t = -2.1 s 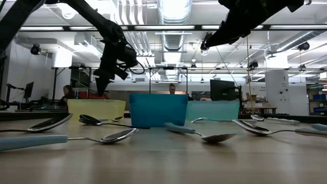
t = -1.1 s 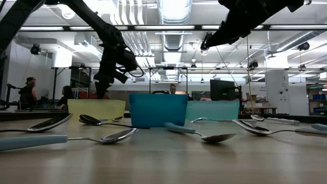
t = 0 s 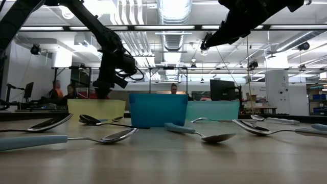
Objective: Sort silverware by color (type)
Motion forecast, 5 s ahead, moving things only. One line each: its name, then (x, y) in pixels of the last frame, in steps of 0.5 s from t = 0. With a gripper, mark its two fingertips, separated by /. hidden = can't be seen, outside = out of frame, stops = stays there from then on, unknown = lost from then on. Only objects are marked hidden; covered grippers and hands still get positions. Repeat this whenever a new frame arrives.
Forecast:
all-metal silver utensil: (96, 103) (97, 104) (96, 105) (96, 111) hidden hidden hidden hidden hidden hidden hidden
robot's left gripper: (100, 105)/(100, 105) (103, 106)/(103, 106) (102, 106)/(102, 106) (98, 110)/(98, 110) (99, 110)/(99, 110) (101, 101)/(101, 102) (118, 76)/(119, 76) (140, 55)/(140, 55) (144, 50)/(145, 50) stops
robot's right gripper: (207, 44)/(205, 46) (207, 44)/(205, 46) (207, 44)/(205, 46) (207, 44)/(205, 46) (207, 44)/(205, 46) (207, 44)/(206, 47) (217, 56)/(219, 61) (217, 58)/(220, 63) (245, 82)/(250, 85) (299, 84)/(306, 88) (326, 118)/outside

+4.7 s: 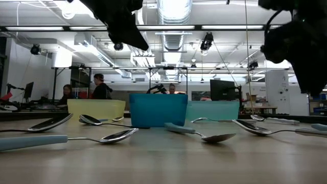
spoon with light blue handle: (322, 127) (322, 127) (321, 123) (319, 119) (318, 116) (242, 64) (194, 25) (191, 25) (188, 24) (181, 24) (162, 37)
robot's left gripper: (146, 49)/(146, 48) (146, 48)/(146, 48) (147, 47)/(148, 47) (148, 46)/(148, 46) (150, 44)/(150, 44) (162, 26)/(163, 25) (177, 31)/(178, 29) (185, 39)/(189, 32) (187, 37)/(192, 32) (189, 35)/(189, 35) (154, 55)/(154, 55)
robot's right gripper: (314, 95)/(322, 98) outside outside outside (299, 115)/(301, 115) (216, 38)/(217, 40) (191, 0)/(192, 2) (192, 1)/(193, 3) outside (192, 0)/(193, 2) (197, 17)/(197, 18)

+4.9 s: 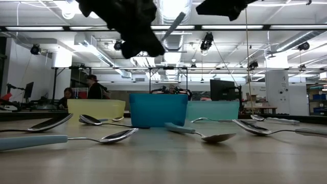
spoon with light blue handle: (166, 36) (150, 41) (147, 39) (146, 39) (147, 35) (148, 31) (163, 40) (187, 64) (209, 86) (211, 89) (213, 96)
robot's left gripper: (162, 53)/(162, 53) (138, 54)/(138, 54) (136, 48)/(136, 48) (136, 47)/(136, 47) (142, 40)/(142, 40) (145, 38)/(146, 35) (146, 30)/(147, 17) (141, 10)/(141, 3) (142, 6)/outside stops
robot's right gripper: (196, 11)/(197, 13) (178, 14)/(175, 13) (164, 34)/(158, 28) (162, 44)/(156, 38) (163, 46)/(158, 41) (166, 46)/(164, 45) (187, 53)/(185, 52) (197, 71)/(196, 71) (214, 94)/(214, 94) (207, 94)/(207, 94) (212, 99)/(212, 99)

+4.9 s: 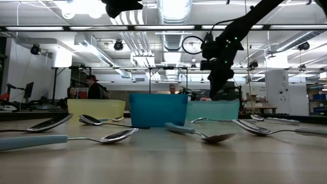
spoon with light blue handle: (213, 94) (215, 107) (215, 113) (215, 116) hidden hidden hidden hidden hidden hidden hidden
robot's left gripper: (141, 8)/(141, 1) (142, 7)/(141, 0) (142, 7)/(141, 1) (142, 7)/(141, 1) (139, 17)/(139, 10) (125, 47)/(127, 38) (89, 49)/(92, 37) (62, 48)/(65, 35) (31, 79)/(35, 70) (22, 92)/(24, 89) (8, 111)/(9, 113)
robot's right gripper: (211, 97)/(210, 97) (217, 111)/(217, 110) (217, 115)/(217, 115) (217, 115)/(216, 115) (212, 96)/(212, 96) (207, 62)/(207, 62) (216, 46)/(216, 47) (217, 35)/(217, 36) (220, 24)/(219, 25) stops

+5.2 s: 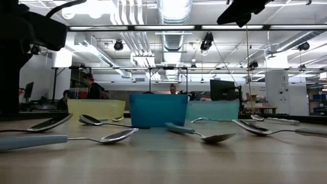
large all-metal silver spoon: (35, 126) (35, 126) (36, 126) (37, 127) (35, 112) (49, 59) (77, 30) (97, 43) (113, 64) (107, 70) (102, 76)
robot's left gripper: (12, 111)/(14, 113) (13, 124)/(15, 128) (4, 133)/(6, 138) (1, 136)/(1, 136) outside (24, 64)/(24, 64) (94, 26)/(94, 26) (112, 51)/(112, 51) (116, 66)/(116, 66) (110, 71)/(110, 71) (106, 77)/(106, 77)
robot's right gripper: (218, 20)/(217, 22) (216, 17)/(216, 19) (216, 17)/(216, 19) (216, 17)/(216, 19) (217, 18)/(216, 20) (217, 19)/(216, 21) (218, 26)/(217, 27) (209, 22)/(208, 23) (204, 40)/(203, 40) (204, 45)/(204, 45) (205, 48)/(205, 48)

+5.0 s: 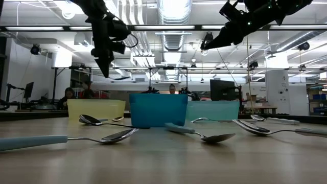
large all-metal silver spoon: (102, 76) (94, 87) (93, 91) (94, 94) (94, 99) (95, 104) (97, 107) (98, 109) hidden hidden hidden
robot's left gripper: (106, 77)/(106, 77) (97, 90)/(97, 90) (98, 93)/(98, 93) (99, 98)/(99, 98) (98, 101)/(98, 101) (98, 107)/(98, 107) (100, 107)/(100, 107) (102, 107)/(102, 107) (102, 107)/(102, 107) (102, 105)/(102, 105) (113, 92)/(113, 92)

